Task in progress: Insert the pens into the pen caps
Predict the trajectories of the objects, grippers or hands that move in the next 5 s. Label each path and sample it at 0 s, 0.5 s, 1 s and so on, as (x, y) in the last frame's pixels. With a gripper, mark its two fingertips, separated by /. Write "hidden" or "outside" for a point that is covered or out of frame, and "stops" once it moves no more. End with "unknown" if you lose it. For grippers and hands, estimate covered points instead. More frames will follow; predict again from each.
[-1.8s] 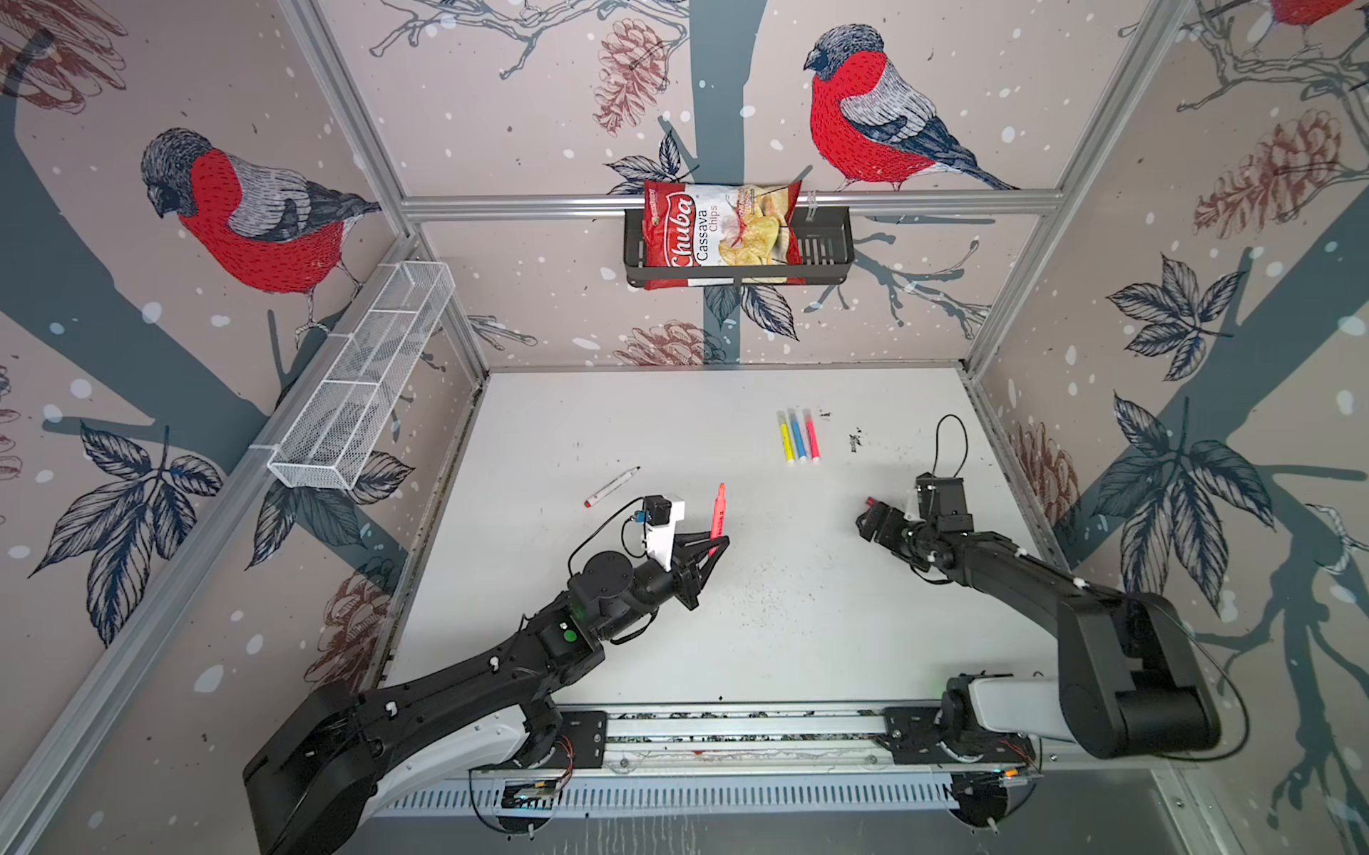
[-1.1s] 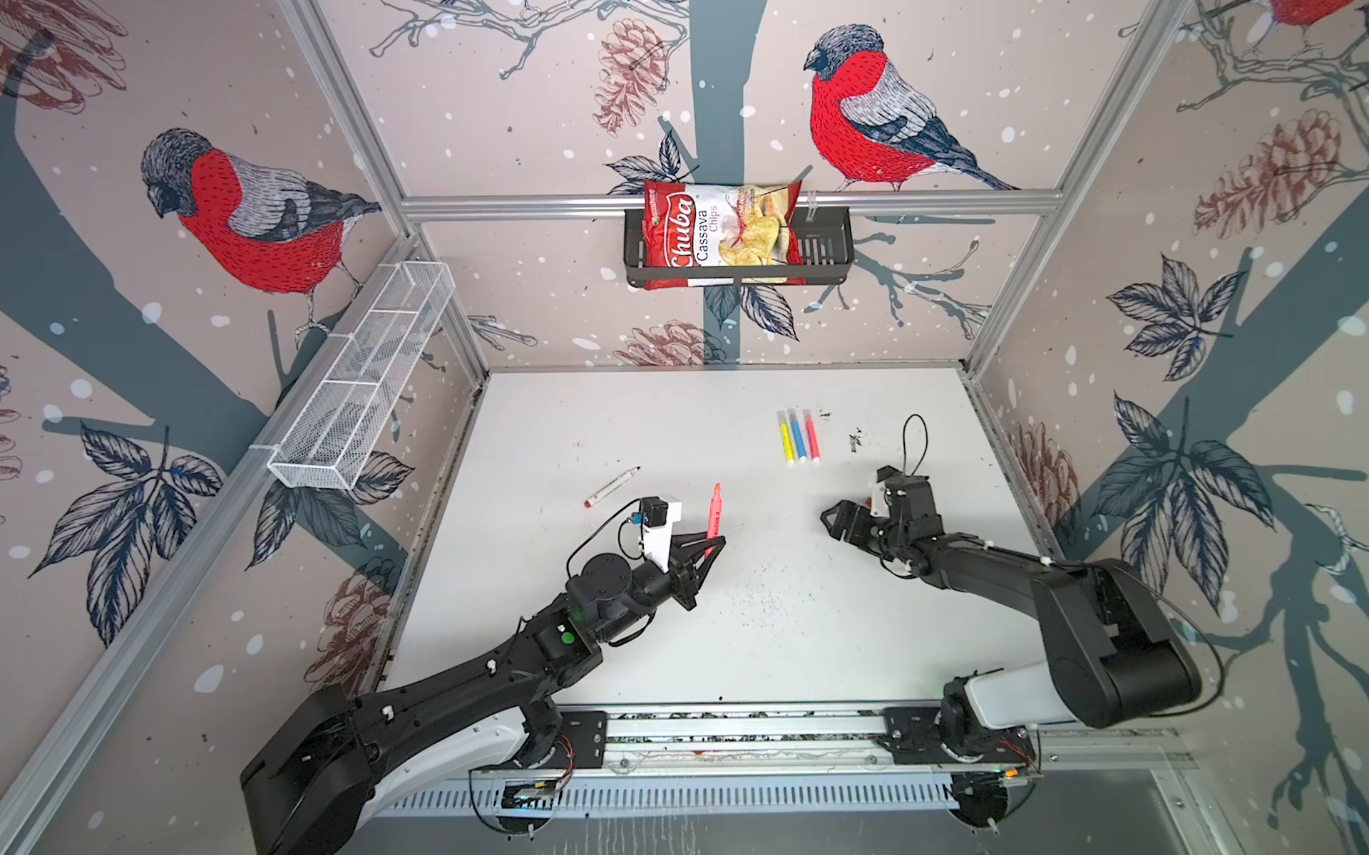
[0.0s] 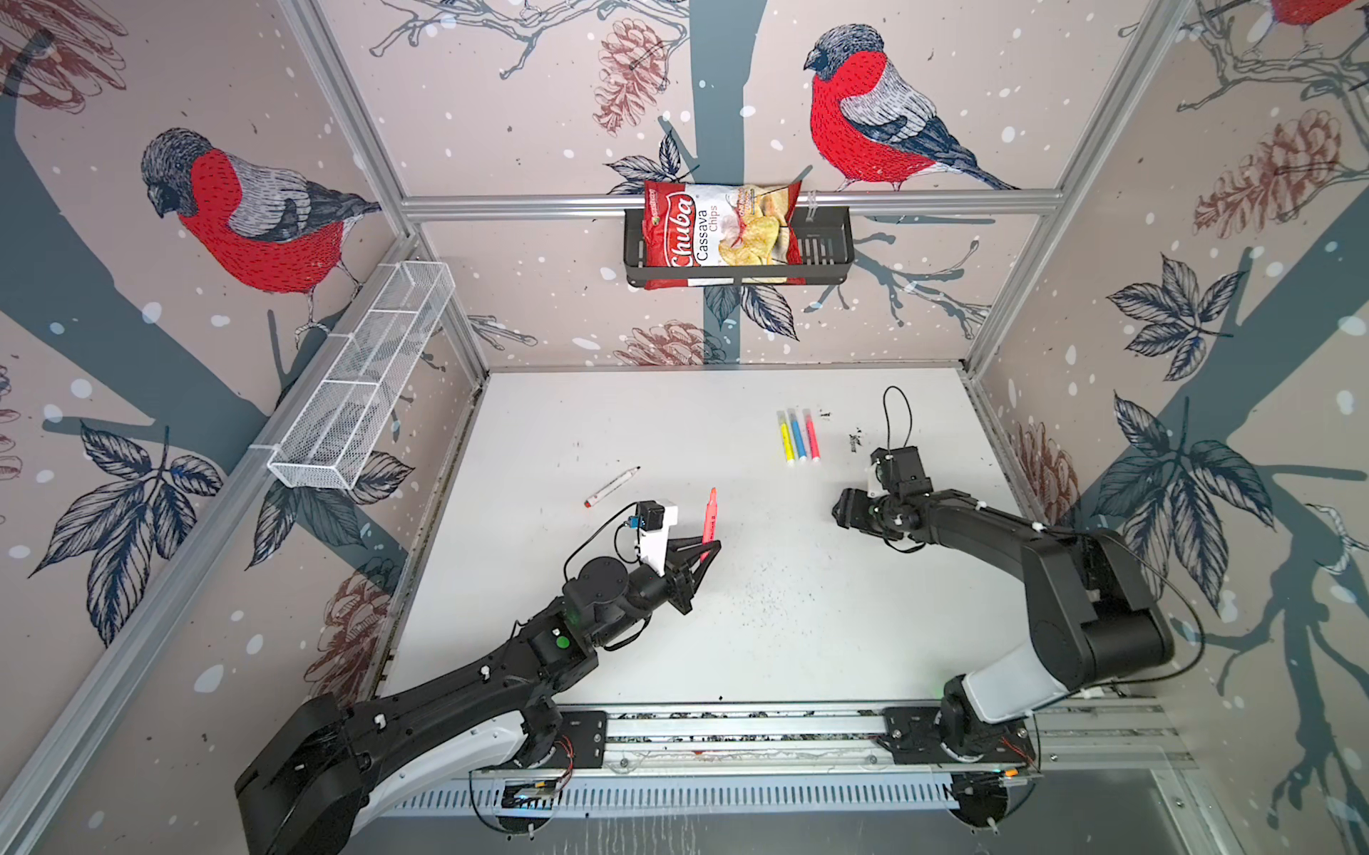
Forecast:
pink highlighter: (710, 519) (710, 519) (714, 517) (708, 517) (704, 520) (701, 522) (699, 523) (698, 524) (716, 532) (757, 543) (767, 542)
robot's left gripper: (713, 540)/(719, 544) (714, 539)/(720, 543) (716, 537)/(722, 541) (710, 537)/(716, 541) (709, 538)/(715, 542) (704, 541)/(710, 545) (702, 542)/(707, 546) (701, 543)/(707, 547) (713, 549)/(720, 553) (763, 569)/(768, 574) (771, 562)/(776, 568)
robot's right gripper: (833, 512)/(863, 520) (804, 512)/(832, 515) (788, 506)/(816, 507) (777, 531)/(799, 530) (788, 514)/(818, 516) (795, 527)/(825, 534) (792, 520)/(812, 524) (796, 527)/(806, 528) (775, 484)/(780, 484) (792, 466)/(795, 464) (790, 477)/(791, 474)

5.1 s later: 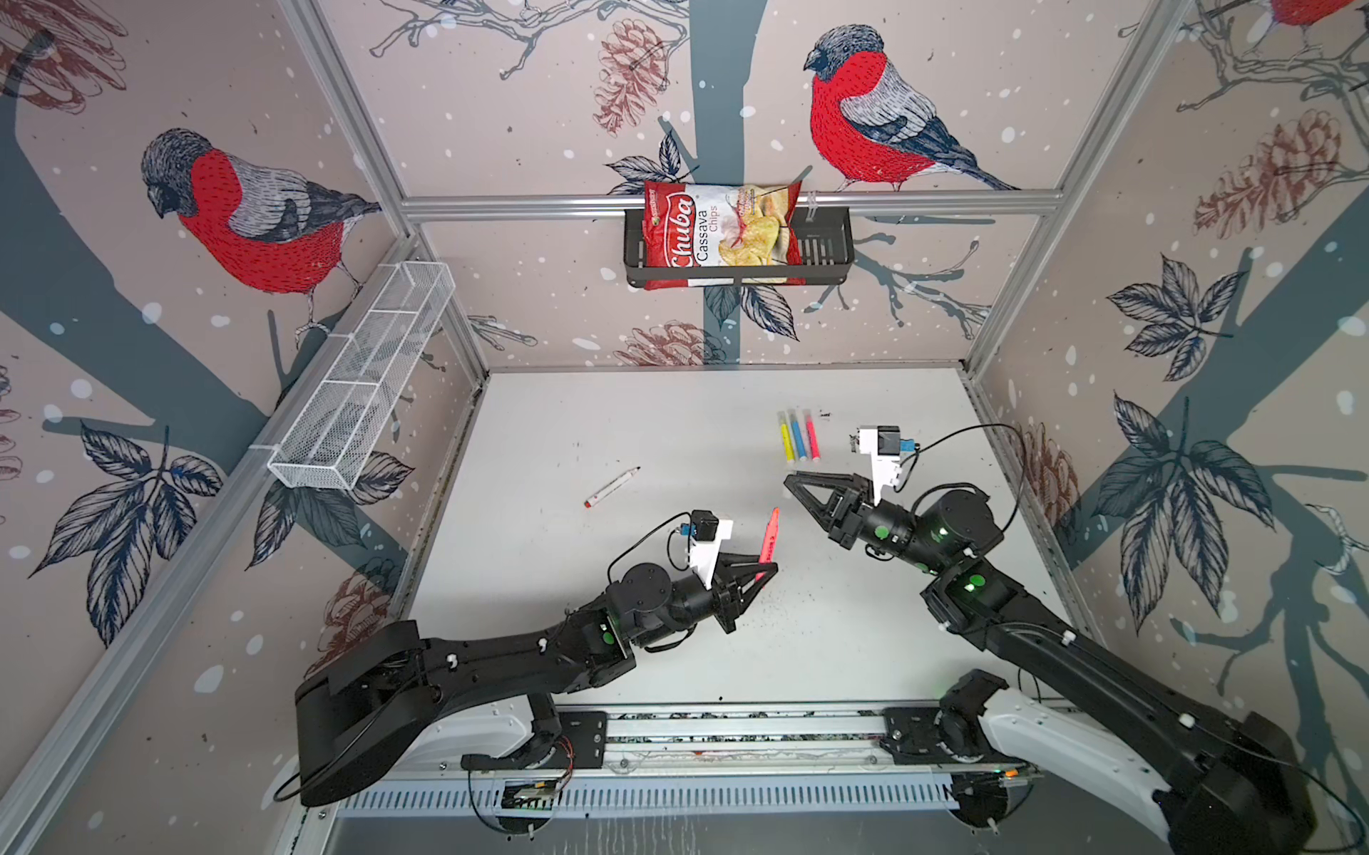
pink highlighter: (768, 541) (767, 540) (766, 539) (767, 541) (765, 545) (756, 546) (743, 550) (734, 553) (726, 557) (706, 535) (690, 510)
clear highlighter cap: hidden hidden (772, 504) (772, 510) (769, 516) (763, 518) (749, 520) (742, 525) (735, 530) (708, 508) (686, 481)
robot's left gripper: (771, 562)/(777, 567) (771, 559)/(777, 564) (770, 557)/(776, 563) (772, 558)/(777, 564) (769, 563)/(773, 569) (759, 560)/(763, 566) (745, 565)/(750, 570) (728, 573)/(732, 579) (725, 569)/(729, 574) (710, 530)/(715, 535) (698, 528)/(702, 533)
robot's right gripper: (788, 478)/(790, 475) (776, 487)/(777, 484) (774, 488)/(776, 485) (773, 503)/(774, 499) (770, 510)/(771, 506) (762, 511)/(763, 507) (745, 521)/(746, 516) (735, 535)/(737, 531) (730, 530)/(732, 526) (727, 550)/(735, 532) (737, 538)/(748, 520)

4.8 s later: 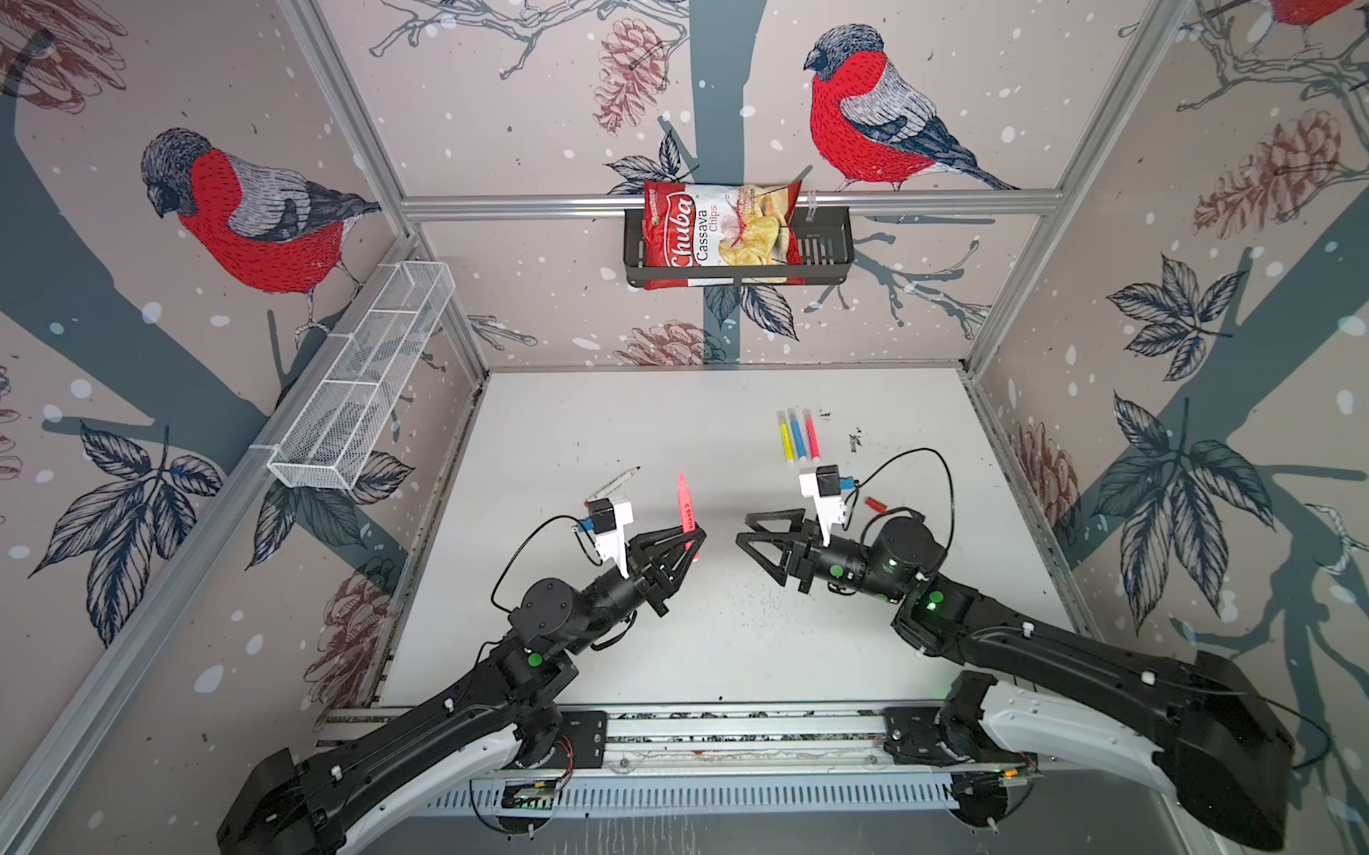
pink highlighter: (687, 509) (696, 512) (702, 513) (703, 511) (707, 508) (732, 489) (754, 460) (742, 450) (759, 443) (766, 442) (772, 441)
clear highlighter cap: (682, 481) (693, 482) (700, 483) (703, 482) (706, 478) (731, 457) (752, 428) hidden hidden hidden hidden
robot's left gripper: (699, 527)/(703, 532) (704, 530)/(709, 535) (713, 534)/(717, 538) (716, 535)/(720, 539) (716, 536)/(720, 540) (698, 528)/(712, 539) (690, 533)/(705, 543) (695, 552)/(712, 562) stops
robot's right gripper: (739, 536)/(747, 519) (726, 537)/(736, 520) (709, 526)/(719, 510) (696, 517)/(699, 513) (696, 518)/(700, 513) (731, 479)/(737, 477) (747, 455)/(753, 455) (731, 447)/(737, 445) (746, 442)/(752, 440) (768, 437)/(782, 432) (767, 427)/(783, 422)

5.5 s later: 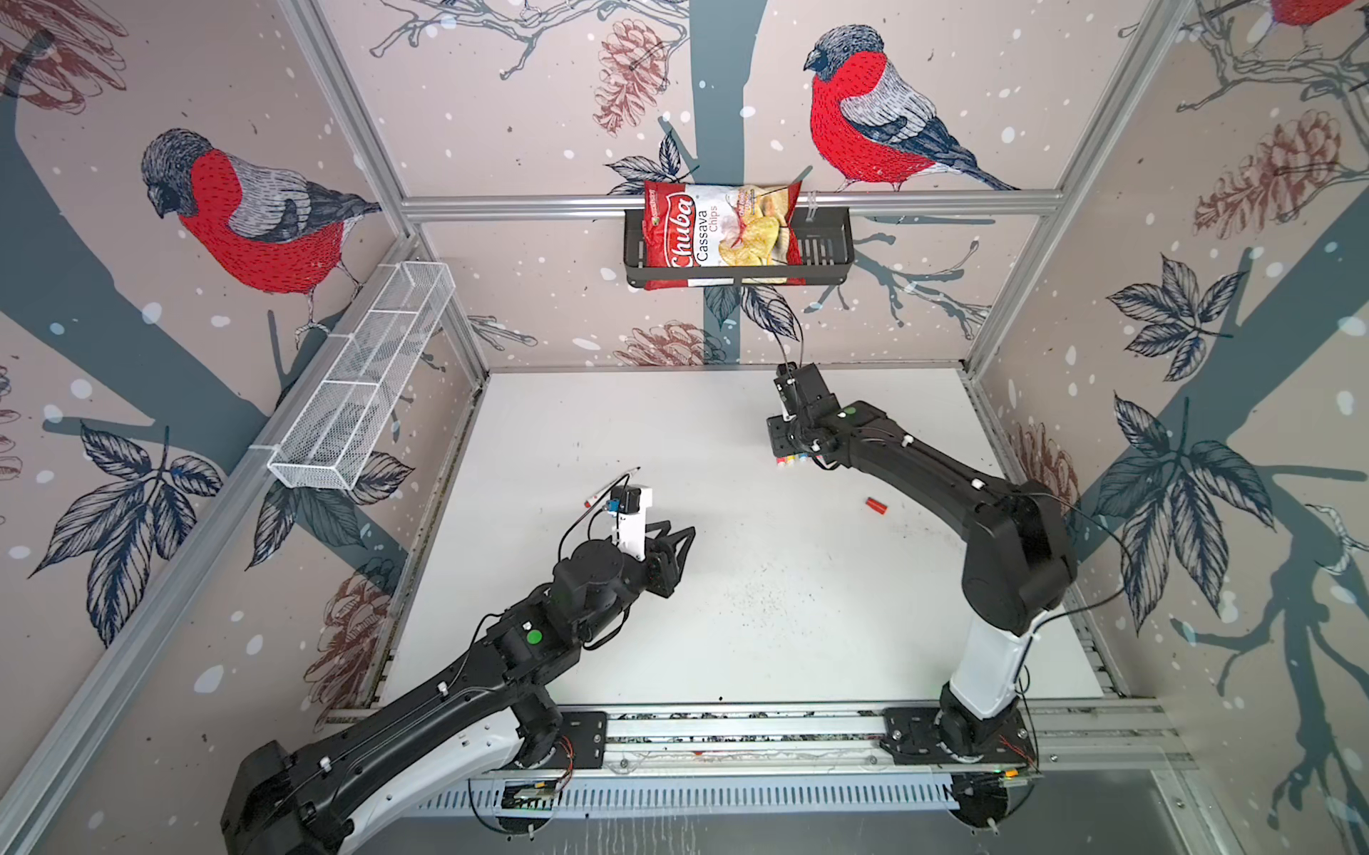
white marker pen: (612, 485) (612, 485) (612, 485) (612, 485) hidden hidden (695, 513) (733, 520) stops
robot's left gripper: (671, 523)/(693, 530) (609, 503)/(632, 496) (595, 473)/(618, 465) (595, 491)/(618, 485) (615, 502)/(634, 499) (644, 507)/(651, 508) (679, 525)/(685, 526) (735, 537)/(740, 540) stops
robot's right gripper: (774, 433)/(800, 427) (810, 482)/(839, 480) (834, 507)/(865, 509) (840, 508)/(871, 512) (839, 507)/(870, 512) (842, 507)/(873, 512) (814, 511)/(842, 513) (747, 520)/(764, 511) (738, 515)/(740, 513) (733, 518)/(737, 516) (734, 514)/(753, 503)

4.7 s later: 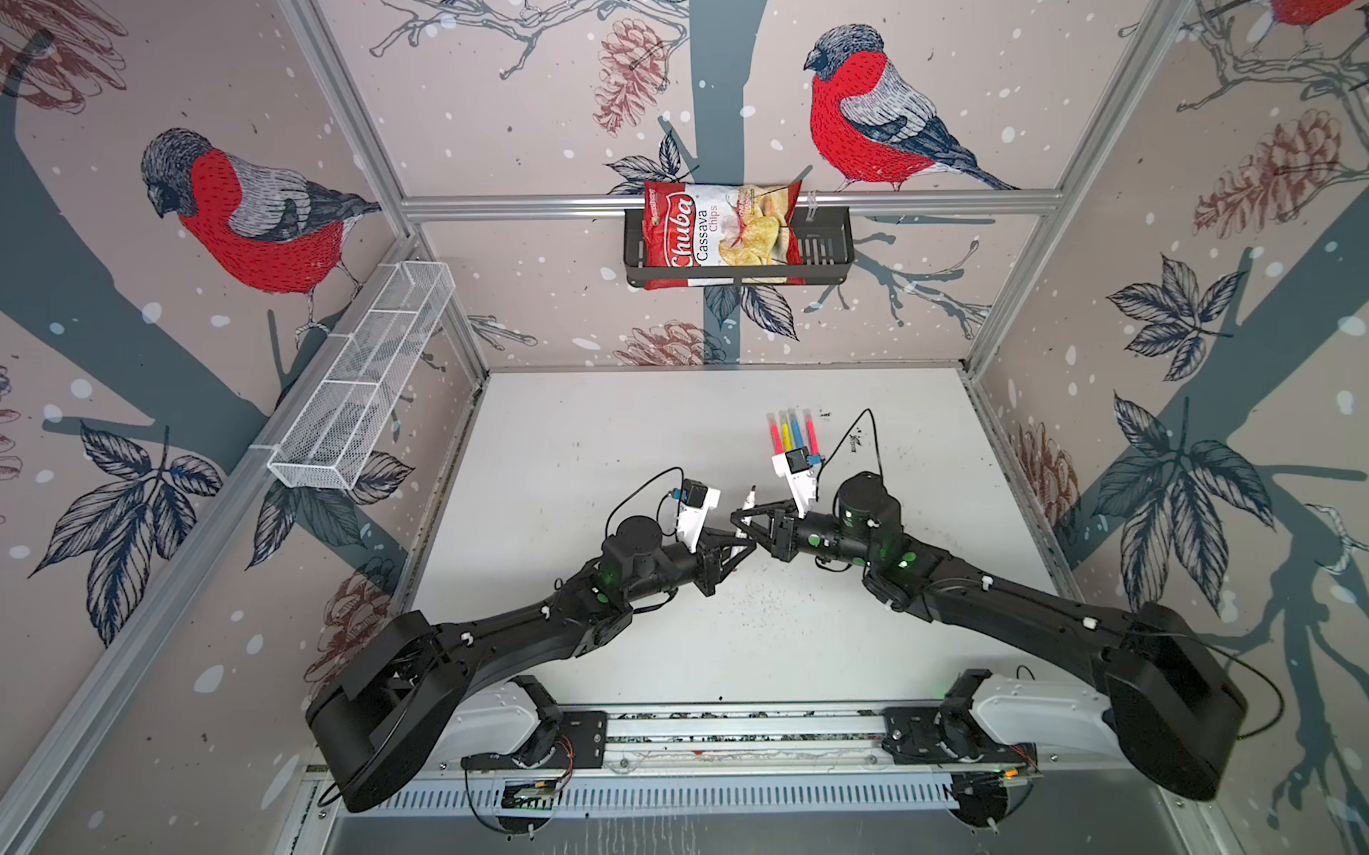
white marker pen: (742, 524) (727, 519) (714, 524) (708, 528) (702, 525) (697, 522) (691, 519) (687, 522) (684, 525) stops
robot's left gripper: (751, 541)/(755, 544) (735, 537)/(741, 541) (721, 540)/(727, 544) (715, 545)/(721, 549) (710, 541)/(716, 545) (705, 539)/(711, 542) (698, 536)/(704, 540) (692, 537)/(698, 540) stops
robot's right gripper: (732, 517)/(736, 515) (778, 483)/(804, 481) (868, 492)/(897, 512) (854, 503)/(881, 525) (854, 480)/(878, 500) (867, 468)/(893, 489) (864, 435)/(893, 453) (844, 449)/(873, 462) (860, 467)/(890, 482) (837, 477)/(867, 489) (807, 477)/(836, 487)

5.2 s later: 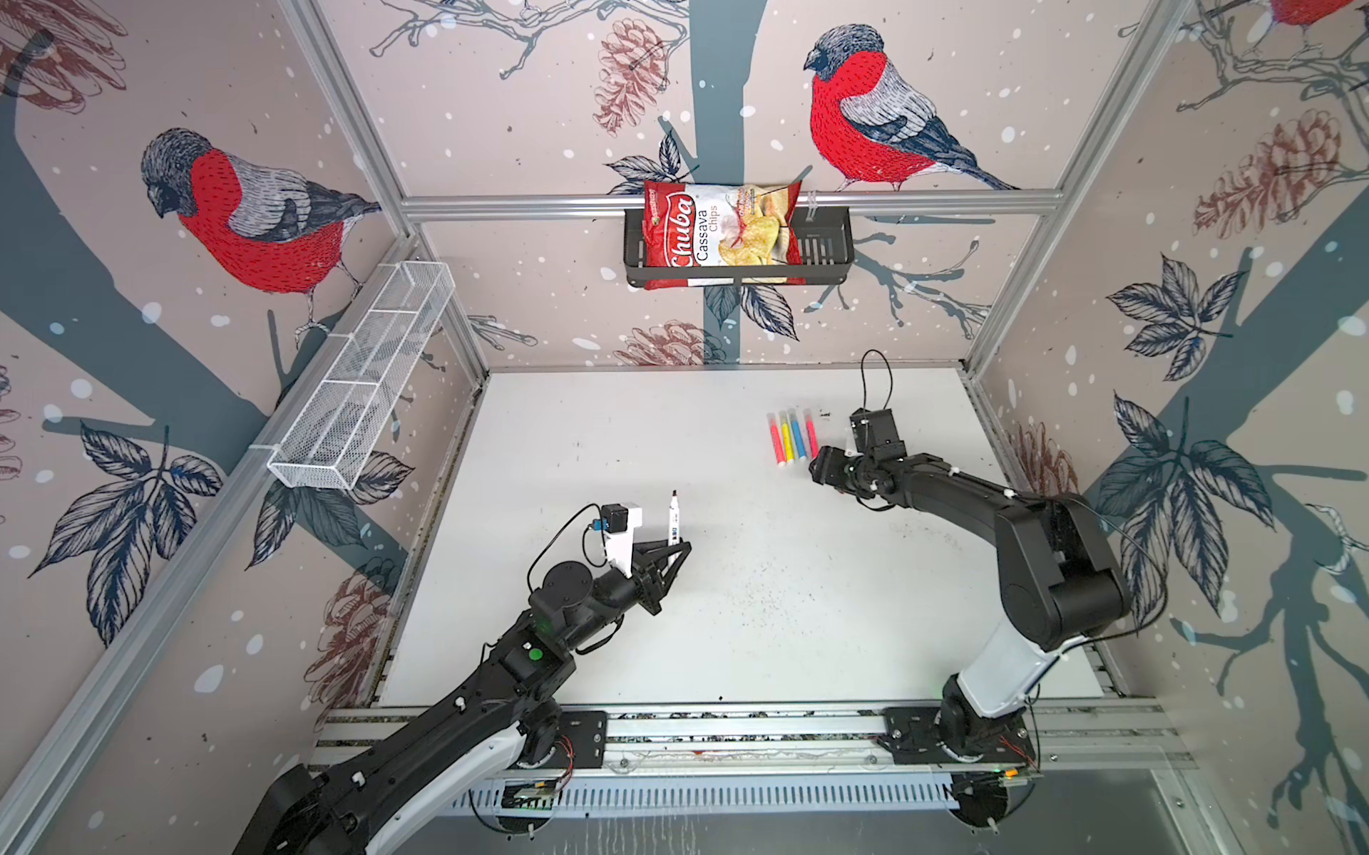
robot's right gripper: (811, 467)/(840, 477) (829, 485)/(860, 496) (820, 487)/(850, 496) (800, 472)/(829, 479) (809, 454)/(839, 459) (805, 469)/(835, 472) (801, 467)/(831, 470) (811, 463)/(842, 466) (830, 455)/(862, 458) (836, 473)/(861, 475) (841, 472)/(852, 473)

